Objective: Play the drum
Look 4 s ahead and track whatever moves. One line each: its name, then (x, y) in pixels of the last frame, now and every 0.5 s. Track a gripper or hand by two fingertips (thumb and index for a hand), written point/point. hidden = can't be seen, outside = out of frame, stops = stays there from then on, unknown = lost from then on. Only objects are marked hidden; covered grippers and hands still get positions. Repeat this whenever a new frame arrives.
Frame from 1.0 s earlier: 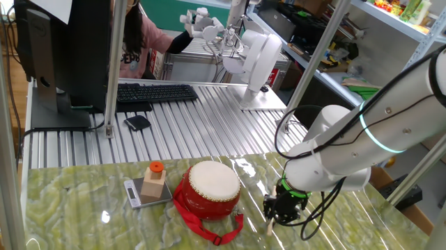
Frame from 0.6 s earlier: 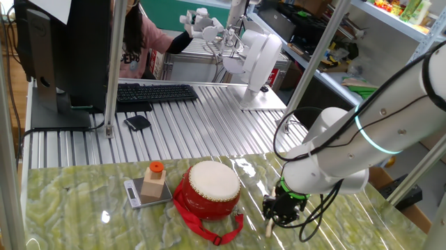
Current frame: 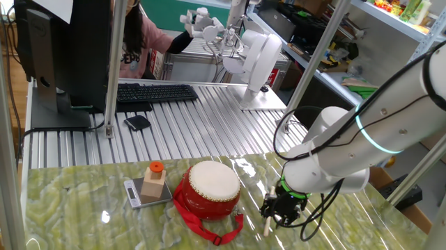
human hand, white glove on the right: (194, 19)/(190, 14) (196, 17)/(192, 12) (196, 14)/(192, 9) (196, 10)/(192, 6) (193, 9)/(190, 4) stops
gripper: (265, 222)/(276, 226) (269, 221)/(279, 225) (275, 221)/(279, 222) (273, 217)/(273, 217) (266, 215)/(266, 215) (271, 218)/(271, 218) (283, 224)/(283, 224) (277, 219)/(277, 219) (278, 219)/(278, 219)

